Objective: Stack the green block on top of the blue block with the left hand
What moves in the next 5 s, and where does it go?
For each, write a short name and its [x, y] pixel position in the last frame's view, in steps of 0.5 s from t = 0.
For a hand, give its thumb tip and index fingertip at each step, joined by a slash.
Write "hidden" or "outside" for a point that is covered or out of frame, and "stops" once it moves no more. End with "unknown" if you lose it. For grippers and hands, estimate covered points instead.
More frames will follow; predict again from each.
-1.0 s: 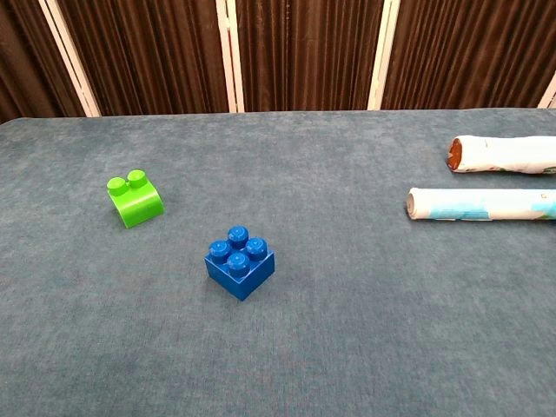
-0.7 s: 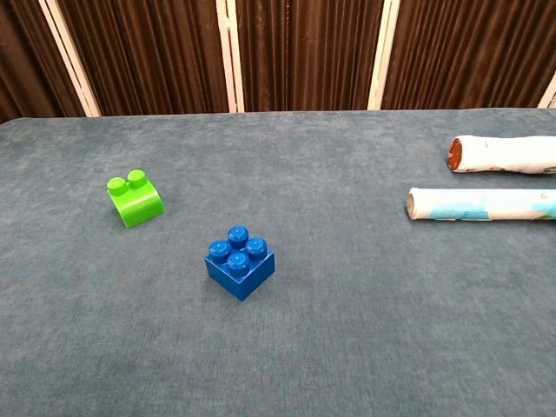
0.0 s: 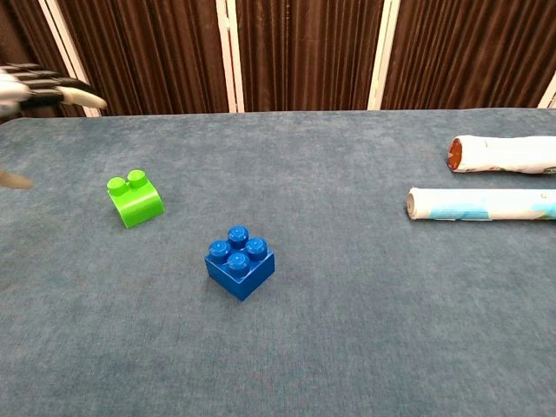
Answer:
green block: [135, 200] [135, 200] [135, 200] [145, 194] [166, 191] [177, 200] [199, 230] [222, 229] [230, 235] [235, 242] [235, 243]
left robot hand: [30, 184]/[105, 105] [87, 205]/[160, 149] [110, 215]/[174, 173] [130, 214]/[173, 178] [156, 215]/[192, 178] [166, 228]/[208, 186] [185, 259]/[231, 216] [208, 258]/[253, 217] [215, 263]/[261, 225] [219, 267]/[274, 224] [217, 264]/[297, 204]

